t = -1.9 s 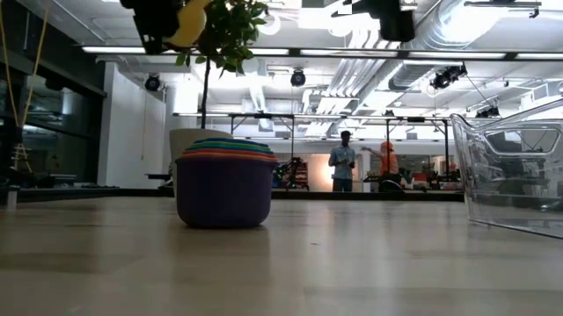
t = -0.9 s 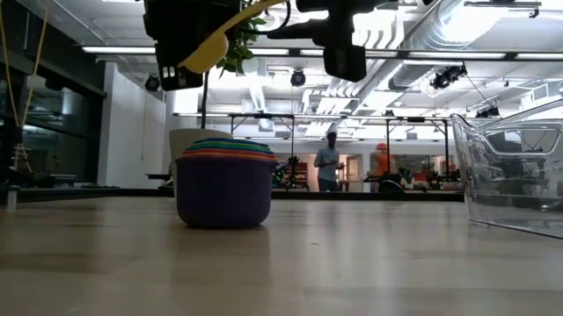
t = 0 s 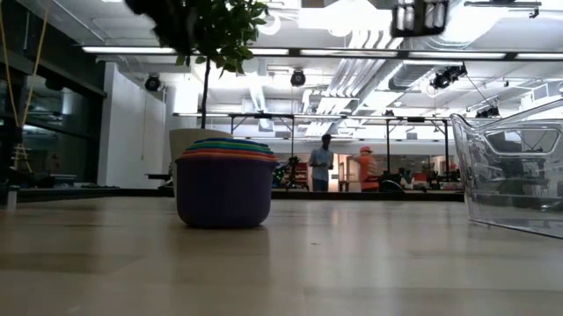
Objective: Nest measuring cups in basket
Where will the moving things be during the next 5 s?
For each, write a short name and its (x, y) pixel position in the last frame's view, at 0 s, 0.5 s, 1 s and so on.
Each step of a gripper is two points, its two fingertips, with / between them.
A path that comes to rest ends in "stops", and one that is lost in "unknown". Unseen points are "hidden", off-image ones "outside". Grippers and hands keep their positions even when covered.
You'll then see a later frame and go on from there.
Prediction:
yellow measuring cup: hidden hidden hidden hidden hidden hidden (223, 18) (220, 54) (238, 81) (236, 97) (235, 113)
robot's left gripper: (188, 59)/(175, 41) outside outside outside outside outside outside (224, 52)/(224, 52) (246, 91)/(246, 91) (238, 111)/(236, 114) (231, 126)/(224, 136)

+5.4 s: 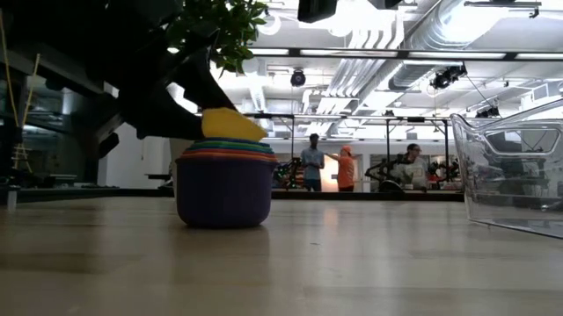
yellow measuring cup: (233, 126) (219, 136) (204, 147) (202, 147) (211, 146) (220, 145) (224, 144) stops
robot's left gripper: (238, 121)/(224, 140) (237, 98)/(219, 115) (195, 119)/(172, 129) (108, 126)/(105, 125) (147, 189)/(147, 189) (197, 181)/(197, 181) (227, 157)/(227, 157) (229, 61)/(229, 61) outside outside (213, 0)/(213, 0)

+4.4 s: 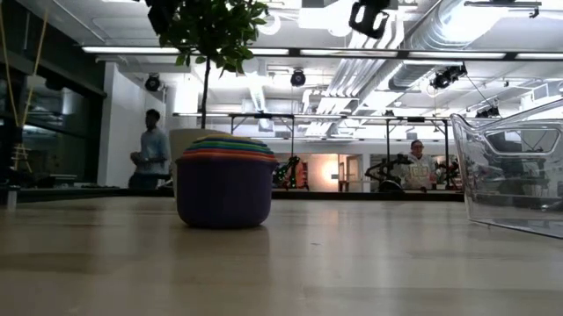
yellow measuring cup: (224, 144) (224, 144) (224, 144) (224, 144) (224, 144) (226, 140) (236, 144) stops
robot's left gripper: outside outside (213, 2)/(213, 2) outside outside outside outside stops
robot's right gripper: outside outside (396, 28)/(398, 55) (314, 28)/(334, 80) (242, 120)/(283, 166) (224, 148)/(265, 196) (208, 124)/(242, 181) (217, 138)/(245, 195) (205, 134)/(228, 190) (191, 135)/(216, 194) (185, 136)/(212, 195)

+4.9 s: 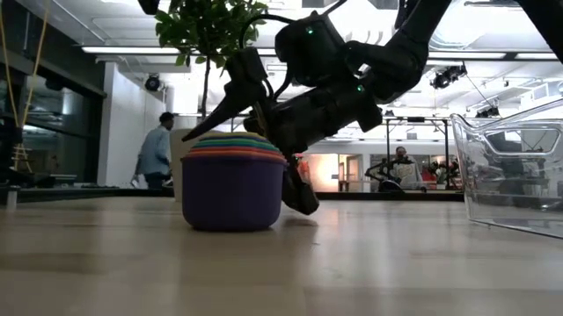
yellow measuring cup: (232, 143) (229, 141) (220, 137) (208, 132) (205, 130) (223, 111) hidden hidden hidden hidden (552, 89)
multicolored measuring cup stack with purple outer cup: (233, 184) (230, 184) (220, 184) (207, 183) (205, 183) (227, 165) (370, 57) (480, 25) (539, 35) (544, 76) (549, 116)
robot's right gripper: (186, 140)/(215, 199) (179, 130)/(209, 194) (157, 137)/(189, 202) (120, 127)/(156, 203) (122, 129)/(156, 202) (145, 141)/(150, 157) (281, 8)/(283, 23) outside outside/(506, 8) outside outside

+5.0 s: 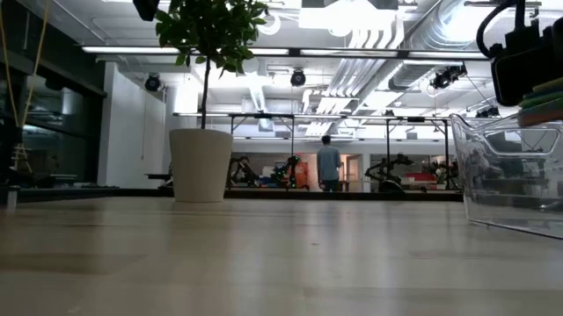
yellow measuring cup: (552, 89) (556, 126) hidden hidden hidden hidden (547, 142) (544, 144) stops
multicolored measuring cup stack with purple outer cup: (549, 116) (552, 154) hidden hidden hidden hidden (550, 164) (548, 163) stops
robot's right gripper: outside outside outside outside outside (525, 151)/outside (519, 142)/outside (482, 135)/(529, 183) (467, 36)/(493, 96) outside/(402, 17) outside/(377, 1)

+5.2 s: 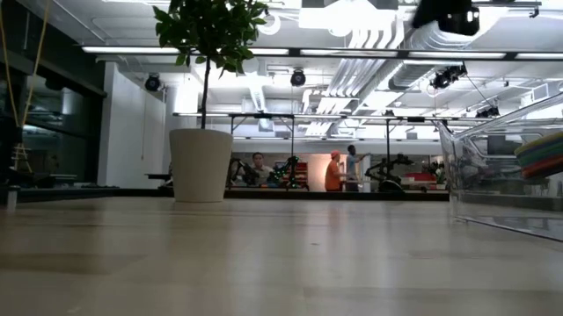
robot's left gripper: outside outside outside outside outside outside outside (139, 20)/(139, 20) (141, 36)/(141, 36) stops
robot's right gripper: (407, 23)/(407, 23) (466, 67)/(466, 67) (494, 71)/(494, 71) (497, 67)/(497, 67) (466, 39)/(466, 39) (439, 12)/(439, 12) outside outside outside (449, 23)/(449, 23) (416, 41)/(416, 41)

